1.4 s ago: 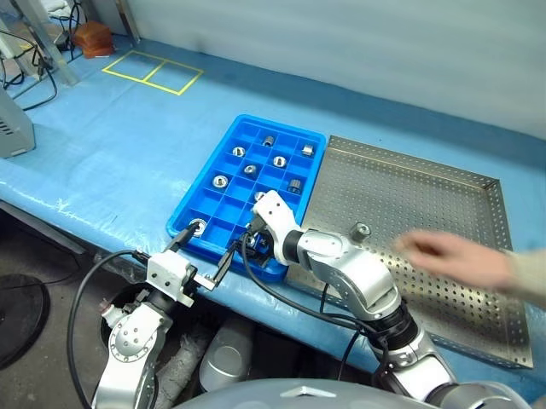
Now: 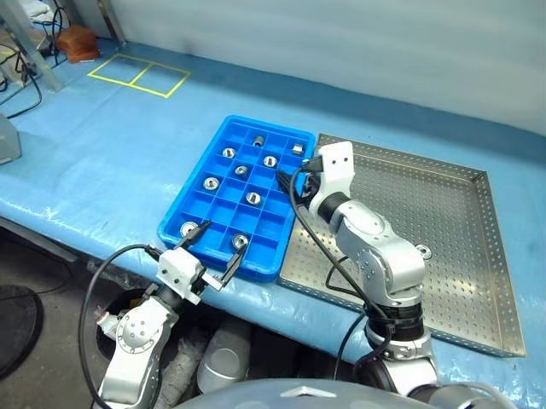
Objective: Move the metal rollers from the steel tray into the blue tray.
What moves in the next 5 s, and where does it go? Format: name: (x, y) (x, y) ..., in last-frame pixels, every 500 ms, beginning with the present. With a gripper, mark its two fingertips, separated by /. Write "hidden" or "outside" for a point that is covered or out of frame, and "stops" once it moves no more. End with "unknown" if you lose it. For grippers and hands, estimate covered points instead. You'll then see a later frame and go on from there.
metal roller: hidden hidden (288, 213) (289, 213) (291, 212) (291, 204) (292, 192) (260, 184) (214, 199) (177, 214) hidden
metal roller: (421, 253) hidden hidden hidden (352, 216) (352, 216) (352, 216) hidden hidden hidden hidden
left gripper: (210, 222)/(247, 244) (236, 203)/(269, 227) (261, 184)/(294, 204) (276, 189)/(305, 204) (283, 203)/(307, 213) (284, 199)/(307, 207) (285, 189)/(306, 195) (253, 181)/(274, 185) (206, 197)/(226, 199) (168, 212)/(189, 213) (154, 201)/(204, 204)
right gripper: (277, 171)/(307, 161) (312, 175)/(342, 167) (338, 183)/(367, 178) (348, 190)/(376, 186) (349, 200)/(377, 196) (347, 213)/(375, 210) (339, 222)/(368, 220) (326, 219)/(358, 217) (319, 218)/(352, 216) (313, 217)/(348, 216) (313, 218)/(348, 216)

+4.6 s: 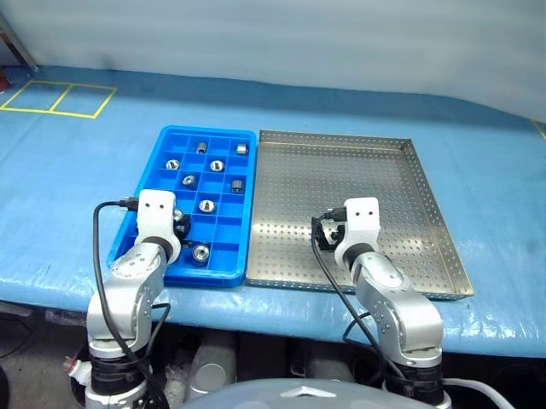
metal roller: (177, 217) hidden (171, 231) (167, 233) (169, 233) (171, 232) (193, 224) (216, 216) (226, 213) (224, 213) hidden
metal roller: hidden hidden hidden (360, 218) (339, 204) (313, 187) (294, 204) (275, 221) (270, 230) (270, 227) hidden
left gripper: (169, 215)/(189, 216) (171, 199)/(220, 205) (248, 197)/(289, 217) (292, 236)/(317, 270) (268, 217)/(298, 244) (238, 194)/(276, 212) (220, 202)/(259, 221) (202, 211)/(241, 229) (201, 208)/(239, 227) (219, 194)/(252, 215) (247, 182)/(275, 204)
right gripper: (312, 217)/(348, 216) (318, 216)/(353, 215) (340, 208)/(373, 208) (352, 203)/(378, 210) (331, 195)/(351, 198) (305, 181)/(324, 181) (285, 200)/(304, 199) (265, 219)/(284, 216) (263, 220)/(286, 214) (281, 213)/(313, 203) (313, 233)/(350, 219)

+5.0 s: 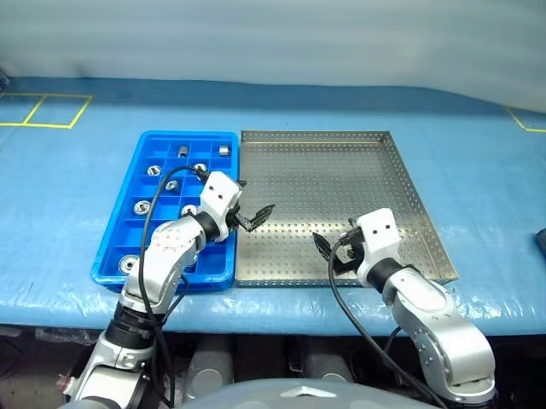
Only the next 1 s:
left gripper: (247, 182)/(275, 204) (250, 202)/(276, 228) (250, 202)/(275, 228)
right gripper: (313, 233)/(350, 219) (299, 239)/(333, 223) (301, 239)/(335, 223)

